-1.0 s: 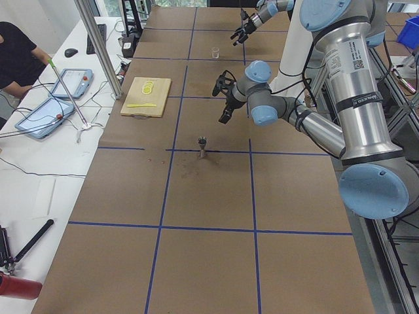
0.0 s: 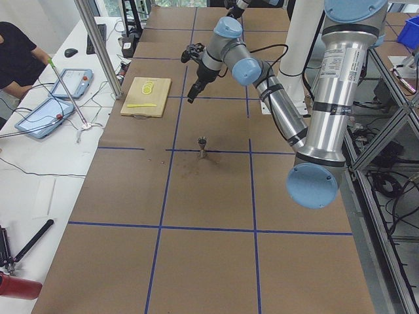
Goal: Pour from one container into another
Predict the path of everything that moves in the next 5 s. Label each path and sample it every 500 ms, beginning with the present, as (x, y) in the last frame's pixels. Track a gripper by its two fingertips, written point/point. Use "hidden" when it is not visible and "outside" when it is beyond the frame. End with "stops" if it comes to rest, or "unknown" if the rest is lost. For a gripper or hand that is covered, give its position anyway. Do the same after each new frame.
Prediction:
robot's left gripper: (190, 103)/(201, 91) (168, 116)/(181, 105) (140, 153)/(156, 138) (129, 203)/(144, 180) (143, 237)/(155, 212) (156, 244)/(166, 219) (165, 240)/(174, 217) (179, 240)/(186, 216) (185, 234)/(189, 210) stops
robot's right gripper: (227, 35)/(225, 28) (223, 22)/(220, 16) (213, 6)/(210, 1) outside (209, 3)/outside (206, 7)/(205, 3) (203, 6)/(203, 2) stops

